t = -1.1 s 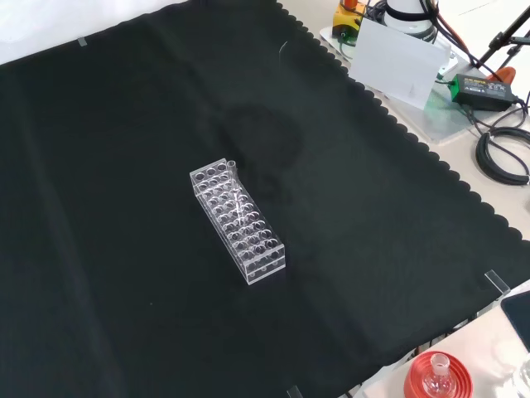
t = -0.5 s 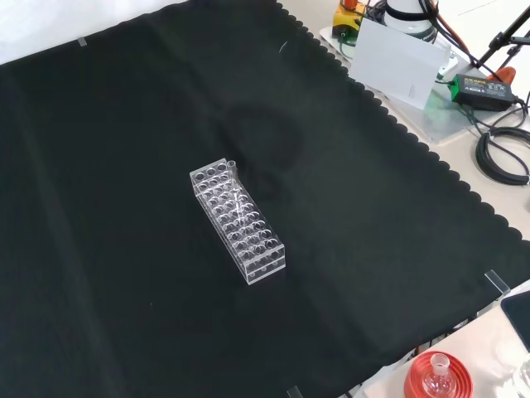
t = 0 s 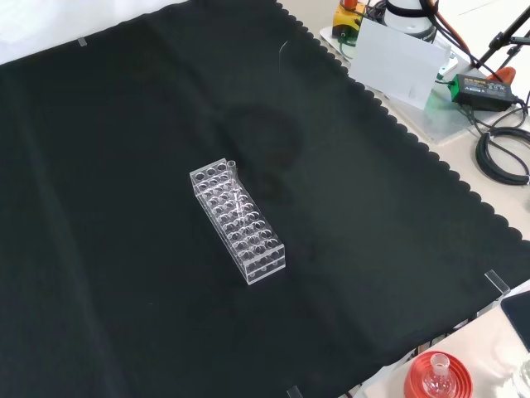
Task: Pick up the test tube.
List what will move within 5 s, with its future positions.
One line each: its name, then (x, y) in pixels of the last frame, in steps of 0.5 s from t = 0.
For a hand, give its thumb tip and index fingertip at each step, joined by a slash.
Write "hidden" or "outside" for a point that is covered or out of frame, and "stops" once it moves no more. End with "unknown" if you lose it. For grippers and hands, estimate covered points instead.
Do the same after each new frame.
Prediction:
five-fingered robot hand: outside outside outside outside outside outside (275, 58)/(210, 56) (278, 98)/(216, 99) (279, 128)/(221, 132) (275, 146)/(219, 152) (267, 158)/(213, 166)

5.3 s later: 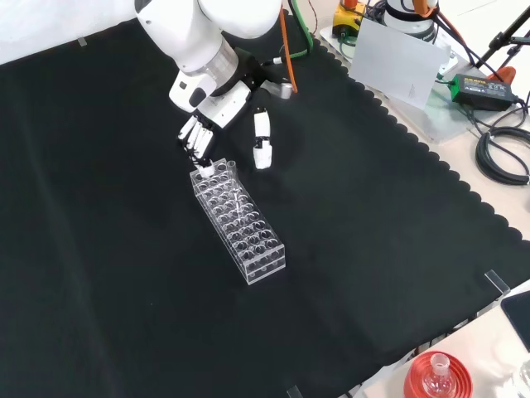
clear glass test tube: (236, 196) (237, 195) (238, 195) (239, 195) (240, 196) (239, 196) (239, 192) (238, 187) (237, 183) (235, 176) (232, 168)
five-fingered robot hand: (263, 166)/(210, 174) (262, 167)/(216, 173) (262, 169)/(223, 173) (257, 171)/(229, 172) (248, 173)/(232, 173) (246, 173)/(232, 173) (245, 169)/(231, 169) (245, 164)/(232, 164) (244, 161)/(232, 160) (244, 156)/(231, 155) (242, 149)/(230, 149)

